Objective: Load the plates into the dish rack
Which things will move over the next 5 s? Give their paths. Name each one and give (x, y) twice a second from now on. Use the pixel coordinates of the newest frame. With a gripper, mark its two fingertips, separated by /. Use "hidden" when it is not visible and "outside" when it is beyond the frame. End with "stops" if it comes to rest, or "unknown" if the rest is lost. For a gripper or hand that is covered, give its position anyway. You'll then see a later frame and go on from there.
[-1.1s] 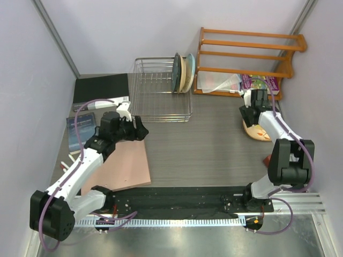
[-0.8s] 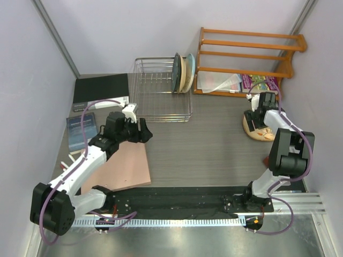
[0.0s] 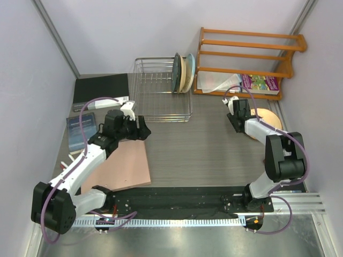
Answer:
cream plate with bird pattern: (264, 124) (262, 123) (250, 124) (215, 134) (194, 145) (193, 148) (193, 149) (193, 149) (194, 149) (196, 148) (195, 144)
robot's left gripper: (139, 130)/(150, 131) (138, 129)/(149, 130) (136, 127)/(148, 129) (126, 133)/(140, 134) (128, 138)/(142, 137) (145, 143)/(158, 142) (155, 147)/(166, 145) (166, 147)/(174, 145) (176, 148)/(177, 148) (179, 147)/(180, 146) (179, 143)/(180, 143)
robot's right gripper: (241, 127)/(249, 123) (243, 128)/(246, 126) (237, 129)/(237, 129) (204, 146)/(204, 146) (187, 167)/(188, 161) (179, 167)/(181, 156) (193, 142)/(200, 136) (208, 145)/(214, 146) (208, 149)/(212, 152) (206, 147)/(210, 151) (206, 145)/(209, 149)

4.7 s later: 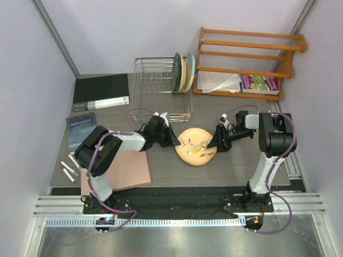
cream plate with bird pattern: (196, 147) (194, 142) (195, 144) (188, 104) (166, 75) (157, 67) (165, 66) (169, 67) (170, 67) (171, 71) hidden
robot's left gripper: (180, 144)/(180, 144) (178, 143)/(179, 143) (172, 150)/(181, 151) (135, 108)/(147, 110) (118, 110)/(130, 111) (116, 118)/(128, 118) (115, 126)/(127, 125) (117, 128)/(129, 127) (119, 130)/(131, 129) stops
robot's right gripper: (206, 147)/(210, 151) (207, 142)/(209, 144) (209, 142)/(209, 142) (209, 103)/(209, 102) (171, 70)/(172, 70) (164, 58)/(165, 57) (168, 68)/(169, 68) (174, 67)/(175, 67) (174, 69)/(175, 69) (170, 68)/(175, 68) (166, 61)/(181, 61)

